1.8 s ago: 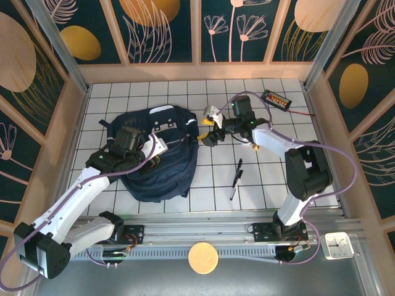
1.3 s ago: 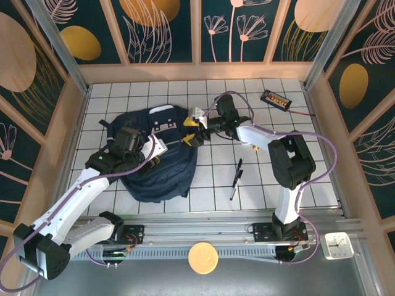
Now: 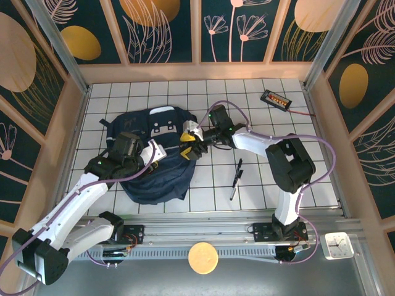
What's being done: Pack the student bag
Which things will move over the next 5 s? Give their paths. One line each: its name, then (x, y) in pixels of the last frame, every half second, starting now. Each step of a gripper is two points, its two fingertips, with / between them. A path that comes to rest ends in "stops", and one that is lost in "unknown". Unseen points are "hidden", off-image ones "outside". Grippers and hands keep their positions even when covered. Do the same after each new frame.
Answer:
navy backpack: (154, 154) (154, 154) (154, 154) (153, 151) (154, 148) (157, 145) (158, 144) (159, 144) (160, 143) (164, 142) (168, 141)
robot's left gripper: (155, 161)/(155, 161) (155, 161)/(155, 161) (156, 161)/(157, 161) (160, 160)/(160, 160) (149, 142)/(169, 148) (136, 166)/(144, 150) (142, 162)/(145, 149) (143, 160)/(146, 153) (149, 160)/(152, 152) (137, 160)/(146, 144) (142, 151)/(146, 145)
robot's right gripper: (182, 154)/(181, 141) (182, 150)/(182, 148) (184, 152)/(184, 151) (178, 158)/(179, 158) (190, 141)/(190, 141) (193, 140)/(193, 140) (191, 141)/(191, 141) (177, 151)/(178, 151) (162, 166)/(162, 166) (182, 160)/(183, 160) (187, 160)/(187, 160)

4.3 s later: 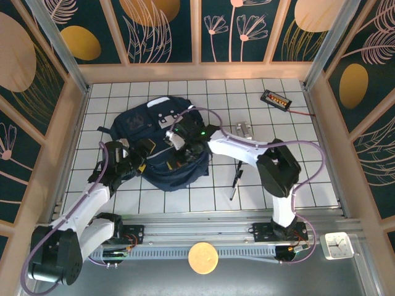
navy backpack: (162, 142) (166, 142) (171, 141) (174, 149) (175, 156) (175, 160) (175, 160) (175, 160) (175, 160) (173, 159) (170, 157)
robot's left gripper: (146, 161)/(153, 145) (137, 154)/(146, 140) (145, 148)/(145, 146) (147, 147)/(147, 146) (145, 148)/(145, 148) (143, 153)/(146, 145) (139, 134)/(156, 128) (150, 142)/(170, 145) (150, 142)/(169, 146) stops
robot's right gripper: (171, 167)/(171, 167) (187, 160)/(187, 160) (183, 161)/(183, 161) (167, 181)/(167, 181) (158, 182)/(158, 182) (150, 186)/(161, 184) (191, 169)/(202, 172) (197, 165)/(208, 169) (198, 165)/(210, 168) (198, 168)/(210, 171) (193, 162)/(202, 166)

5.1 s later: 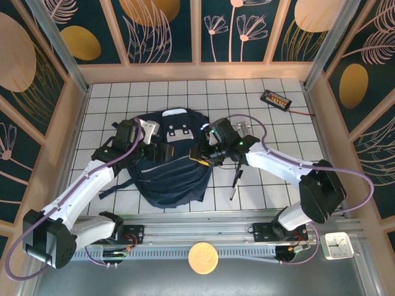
navy backpack: (169, 157) (168, 156) (168, 155) (170, 150) (173, 143) stops
white pen with black cap: (236, 185) (236, 185) (236, 185) (236, 185) (236, 185) (237, 186) (239, 187) (237, 183) (226, 161) (215, 139) (198, 127)
robot's left gripper: (151, 143)/(170, 149) (159, 145)/(174, 160) (170, 158)/(173, 161) (177, 130)/(178, 130) (179, 130)/(180, 130) (176, 133)/(177, 133) (176, 133)/(177, 133) (176, 133)/(177, 133) (176, 133)/(177, 133) (176, 131)/(177, 132) (180, 128)/(181, 128)
robot's right gripper: (191, 157)/(199, 161) (185, 146)/(192, 150) (185, 144)/(191, 148) (229, 128)/(247, 138) (242, 174)/(250, 177) (238, 179)/(244, 181) (234, 179)/(240, 181) (239, 182)/(244, 184) (244, 183)/(245, 183) (233, 141)/(234, 141) (199, 124)/(200, 124)

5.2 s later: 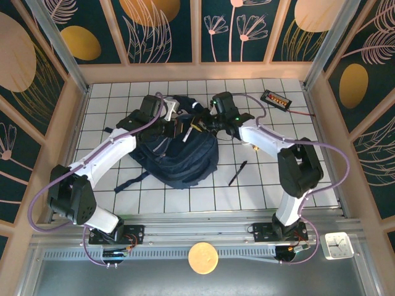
black pen: (238, 173) (238, 173) (238, 173) (238, 173) (238, 173) (240, 174) (238, 168) (213, 130) (189, 128) hidden hidden
robot's left gripper: (180, 126)/(181, 127) (177, 126)/(178, 126) (179, 127)/(181, 127) (180, 128)/(181, 128) (178, 129)/(179, 129) (178, 129)/(179, 129) (178, 129)/(179, 129) (178, 128)/(179, 128) (178, 127)/(179, 127) (178, 126)/(180, 126) (160, 133)/(170, 130)
robot's right gripper: (192, 125)/(193, 125) (179, 126)/(181, 129) (195, 125)/(203, 131) (238, 166)/(250, 172) (237, 168)/(246, 173) (242, 171)/(245, 172) (240, 164)/(242, 164) (216, 116)/(218, 117) (187, 124)/(190, 126) (193, 119)/(201, 125) (200, 141)/(212, 146)

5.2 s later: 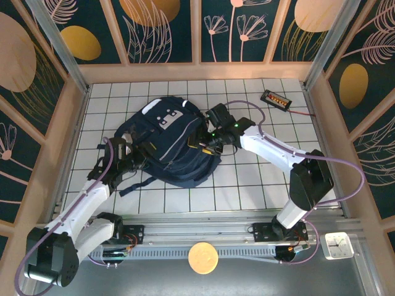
navy backpack: (170, 142) (170, 142) (172, 140) (174, 138) (174, 138) (174, 138) (174, 136) (181, 137) (186, 135) (178, 136) (178, 136)
robot's left gripper: (148, 154)/(154, 148) (153, 157)/(156, 150) (159, 151)/(159, 150) (163, 141)/(163, 141) (165, 136)/(165, 136) (166, 135)/(166, 135) (166, 135)/(166, 135) (156, 136)/(156, 135) (155, 142)/(157, 133) (174, 146)/(176, 137) (177, 147)/(177, 146)
robot's right gripper: (191, 145)/(203, 150) (190, 144)/(202, 148) (186, 154)/(200, 157) (177, 144)/(191, 147) (182, 154)/(195, 154) (182, 151)/(192, 151) (189, 151)/(189, 151) (210, 151)/(211, 151) (213, 147)/(214, 147) (199, 151)/(199, 151) (199, 152)/(199, 152)

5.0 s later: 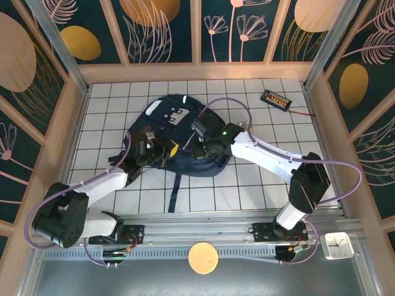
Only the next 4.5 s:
navy backpack: (178, 136) (178, 140) (178, 140) (174, 140) (170, 142) (167, 142) (166, 141) (165, 141) (165, 141) (162, 142)
robot's left gripper: (177, 146)/(177, 146) (167, 146)/(167, 146) (164, 146)/(164, 146) (151, 144)/(151, 144) (140, 141)/(147, 130) (157, 155)/(160, 142) (159, 153)/(161, 140) (164, 161)/(166, 147) (166, 159)/(166, 158) (158, 158)/(158, 158)
robot's right gripper: (199, 152)/(199, 152) (199, 152)/(199, 152) (207, 144)/(207, 144) (203, 149)/(203, 149) (187, 161)/(187, 161) (184, 158)/(184, 158) (181, 158)/(181, 158) (180, 156)/(180, 156) (180, 162)/(180, 162) (195, 151)/(195, 151)

